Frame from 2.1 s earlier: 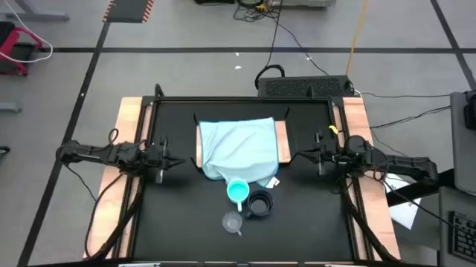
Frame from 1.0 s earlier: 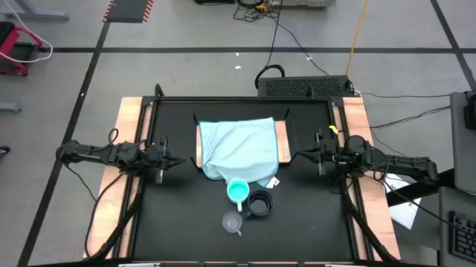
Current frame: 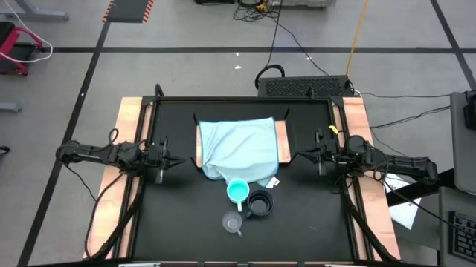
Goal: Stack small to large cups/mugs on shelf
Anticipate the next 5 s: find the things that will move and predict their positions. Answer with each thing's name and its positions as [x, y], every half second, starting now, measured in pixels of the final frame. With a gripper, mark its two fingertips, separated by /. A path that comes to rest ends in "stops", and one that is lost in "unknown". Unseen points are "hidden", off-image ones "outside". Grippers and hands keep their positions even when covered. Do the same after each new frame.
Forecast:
right gripper: [297, 152]/[297, 154] [297, 152]/[297, 154] [297, 152]/[297, 154] [297, 152]/[297, 154] [297, 152]/[297, 154] [298, 151]/[298, 152] [298, 150]/[298, 152] [298, 153]/[298, 154] [298, 161]/[298, 162] [293, 176]/[293, 177] [278, 182]/[278, 184]

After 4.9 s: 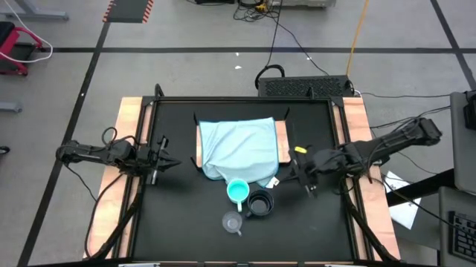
dark navy mug: [260, 204] [260, 204] [260, 204] [260, 204] [260, 204] [260, 204] [261, 204] [262, 203] [263, 203] [259, 183] [254, 162]
right gripper: [280, 181]/[280, 182] [272, 187]/[274, 191] [265, 194]/[268, 200] [258, 199]/[266, 208] [261, 205]/[269, 215] [262, 205]/[270, 213] [264, 206]/[270, 212] [266, 207]/[271, 211] [269, 208]/[271, 211] [266, 190]/[268, 193] [262, 170]/[264, 173]

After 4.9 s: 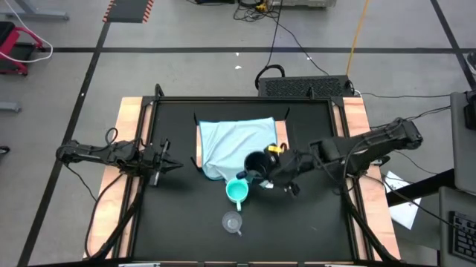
dark navy mug: [255, 167] [250, 140] [234, 137] [230, 141] [225, 145] [222, 147] [222, 146] [222, 148] stops
right gripper: [263, 176]/[266, 178] [257, 148]/[260, 151] [241, 143]/[243, 145] [237, 146]/[239, 148] [233, 149]/[235, 151] [230, 151]/[232, 153] [230, 151]/[232, 153] [230, 152]/[232, 154] [229, 153]/[233, 156] [227, 152]/[237, 159] [237, 155]/[245, 160]

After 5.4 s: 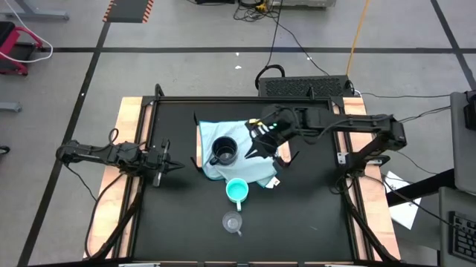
left gripper: [185, 165]/[185, 167] [185, 165]/[185, 166] [184, 165]/[184, 166] [185, 164]/[185, 165] [186, 162]/[186, 164] [184, 162]/[184, 163] [184, 161]/[184, 162] [190, 162]/[190, 164] [202, 177]/[202, 178] [216, 183]/[216, 184] [226, 187]/[226, 188]
right gripper: [245, 156]/[251, 160] [266, 159]/[268, 162] [282, 167]/[283, 169] [292, 177]/[292, 178] [297, 181]/[298, 182] stops

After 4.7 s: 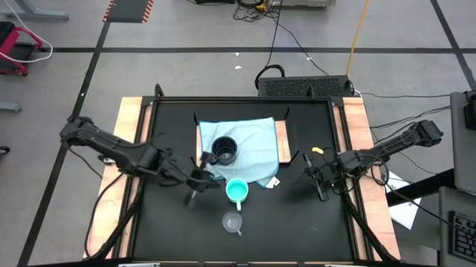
turquoise mug: [237, 191] [237, 191] [237, 191] [237, 191] [237, 191] [237, 191] [236, 191] [236, 190] [234, 191] [227, 186] [220, 181]
left gripper: [222, 185]/[222, 187] [227, 187]/[226, 190] [229, 189]/[227, 194] [233, 190]/[226, 197] [235, 191]/[227, 198] [235, 192]/[227, 199] [232, 194]/[228, 198] [229, 193]/[227, 195] [228, 191]/[225, 194] [220, 188]/[218, 190] [211, 185]/[210, 187]

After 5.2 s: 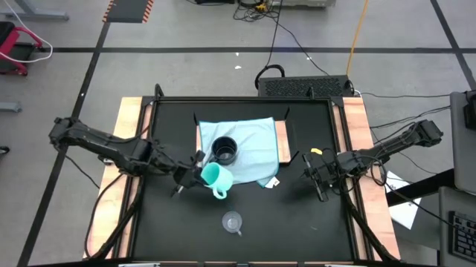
turquoise mug: [217, 179] [223, 164] [229, 140] [238, 124] [246, 122] [247, 125] [247, 130] [248, 137] [250, 144] stops
left gripper: [208, 183]/[207, 185] [213, 170]/[212, 173] [221, 147]/[219, 150] [232, 132]/[230, 135] [242, 130]/[240, 133] [243, 131]/[240, 134] [243, 136]/[241, 138] [244, 142]/[241, 145] [245, 149]/[242, 151] [247, 148]/[244, 151] [248, 145]/[243, 151]

